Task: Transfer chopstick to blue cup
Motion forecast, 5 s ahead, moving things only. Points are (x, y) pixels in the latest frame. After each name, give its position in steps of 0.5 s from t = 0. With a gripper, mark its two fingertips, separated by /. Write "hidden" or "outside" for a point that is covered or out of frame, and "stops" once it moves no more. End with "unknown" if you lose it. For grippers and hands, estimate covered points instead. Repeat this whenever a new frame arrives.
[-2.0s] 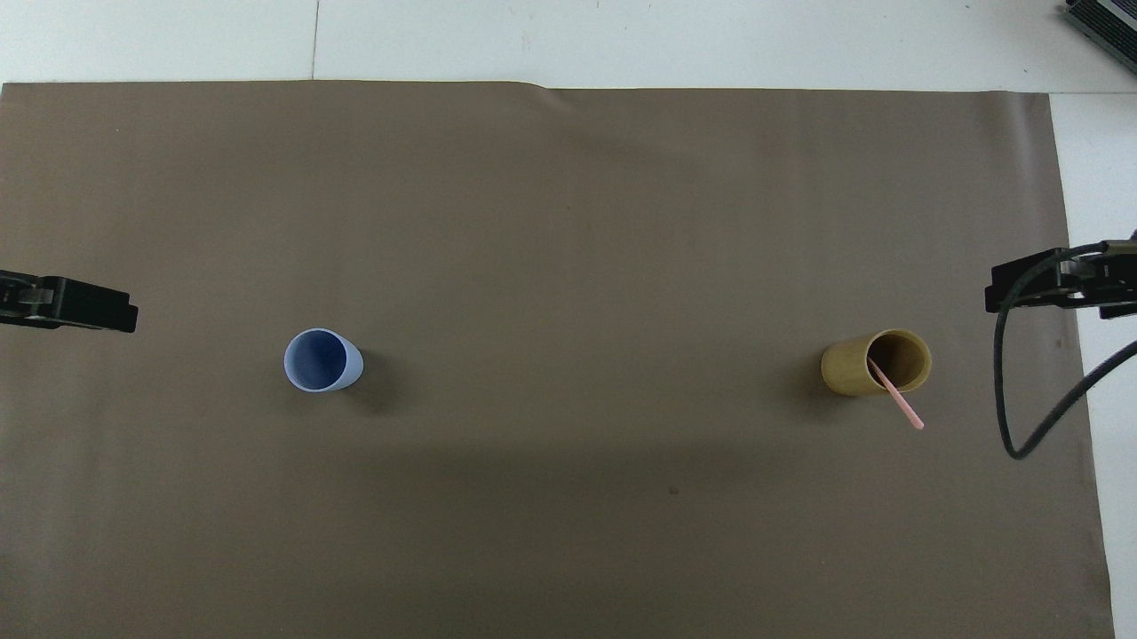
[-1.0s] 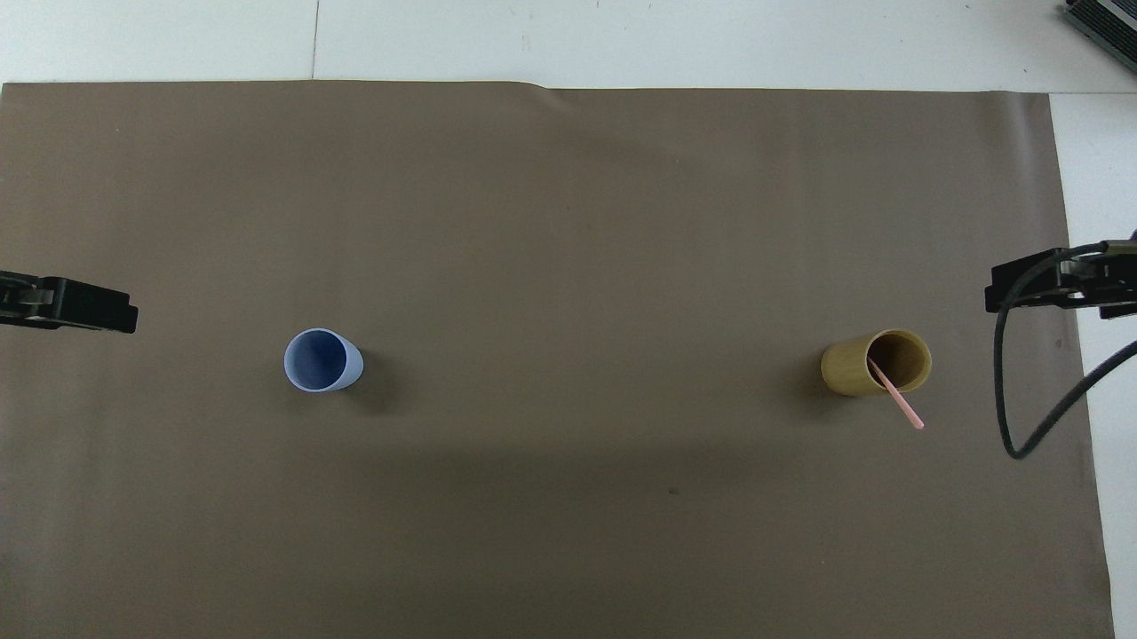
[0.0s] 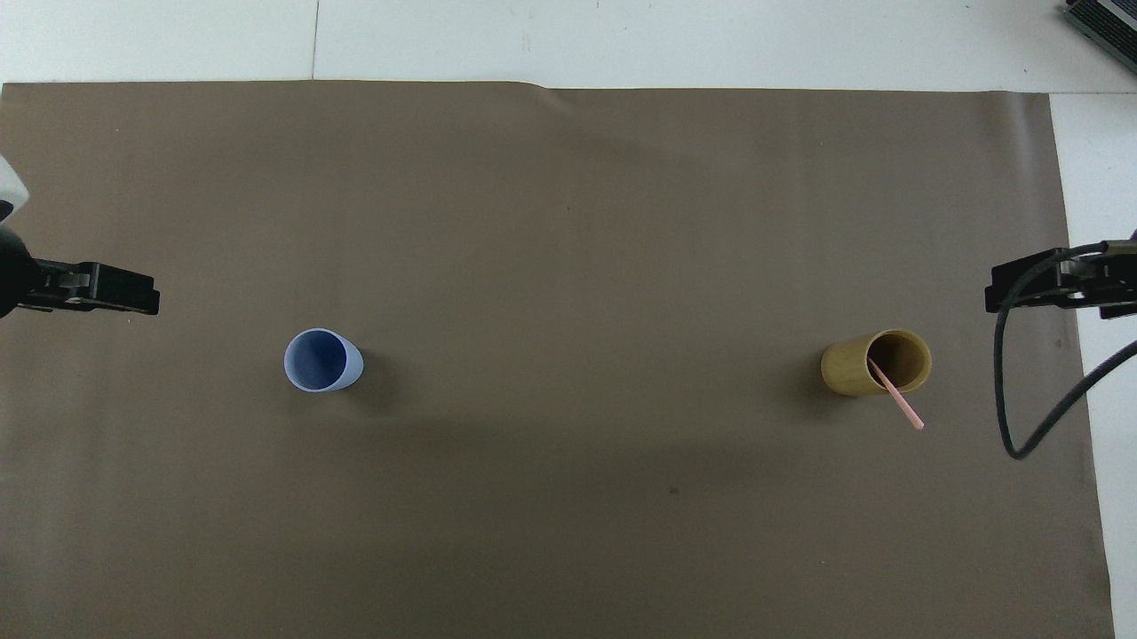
blue cup: (323, 360) (323, 360) (324, 363) (325, 371) (324, 353) (340, 327) (442, 309) (574, 309) (594, 328) (598, 344) (600, 351)
robot's left gripper: (146, 300)/(45, 298) (217, 314)/(133, 316) (297, 362)/(224, 361) (322, 385)/(259, 384) (296, 355)/(291, 355) (282, 315)/(278, 315) (405, 303)/(402, 303) (546, 301)/(543, 301) (569, 334)/(566, 334) (572, 349)/(566, 349) (583, 331)/(532, 333)
robot's right gripper: (1102, 304)/(995, 298) (1102, 304)/(995, 298) (1102, 304)/(995, 298) (1099, 304)/(991, 299) (1101, 302)/(993, 297) (1098, 300)/(990, 295) (1079, 290)/(975, 286) (1007, 343)/(925, 340) (955, 398)/(891, 396) (923, 422)/(900, 422) (928, 407)/(921, 406)

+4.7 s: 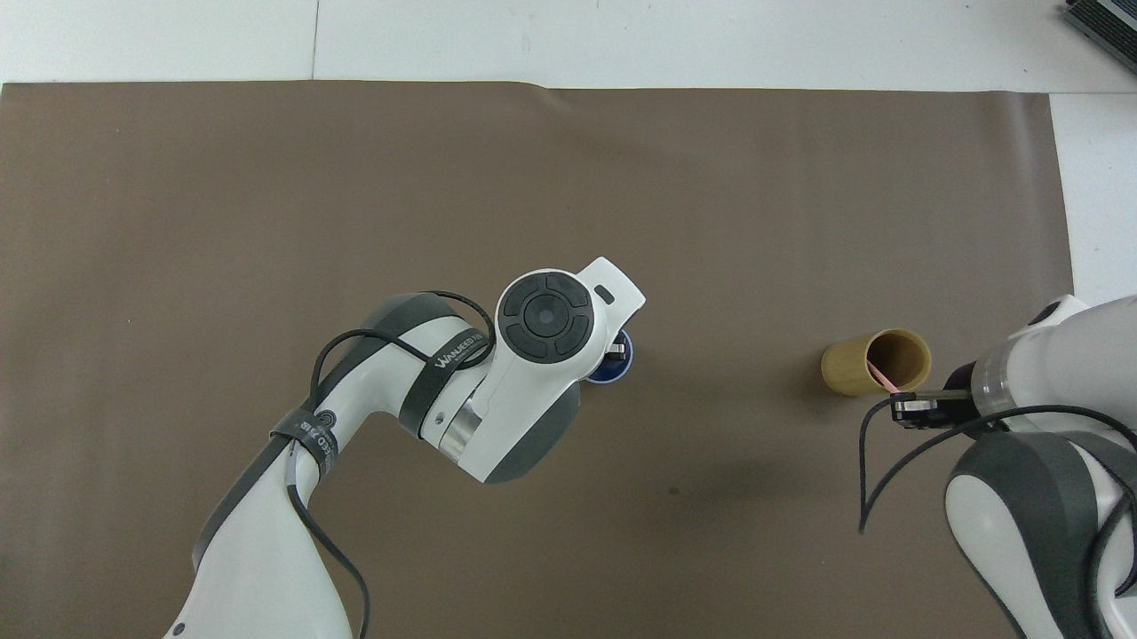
pink chopstick: (887, 383) (908, 360) (859, 375) (805, 392) (712, 387) (662, 372) (641, 361) (617, 361) (615, 356) (618, 357) (628, 362)
robot's left gripper: (579, 349)/(560, 349) (533, 300)/(457, 306) (330, 277)/(246, 283) (164, 305)/(73, 303) (70, 334)/outside (79, 336)/outside (65, 338)/outside (64, 338)/outside (62, 338)/outside (64, 329)/outside (69, 329)/outside
robot's right gripper: (916, 417)/(909, 417) (959, 411)/(951, 411) (974, 435)/(966, 434) (845, 445)/(837, 441) (726, 428)/(720, 421) (676, 393)/(671, 386) (660, 369)/(656, 362) (623, 376)/(619, 369) (616, 365)/(612, 359) (625, 362)/(621, 355) (657, 365)/(620, 308)

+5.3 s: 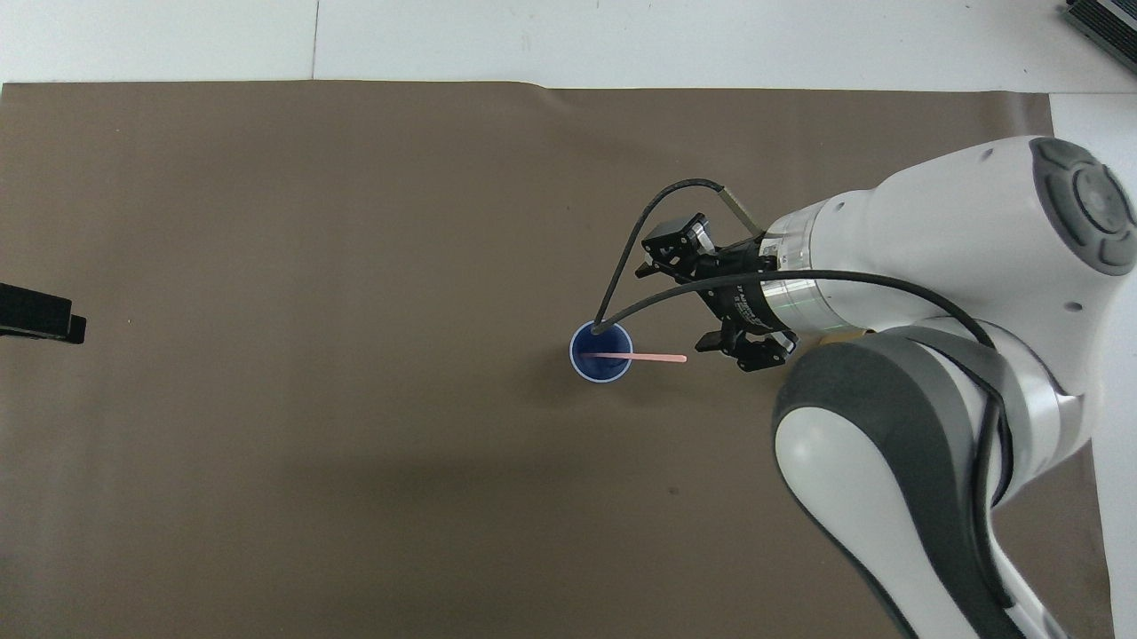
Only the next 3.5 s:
robot's right gripper: (697, 339)/(644, 272) (815, 336)/(732, 303) (922, 332)/(827, 321) (1036, 331)/(930, 320) (1040, 311)/(932, 308) (1054, 311)/(946, 307) stops

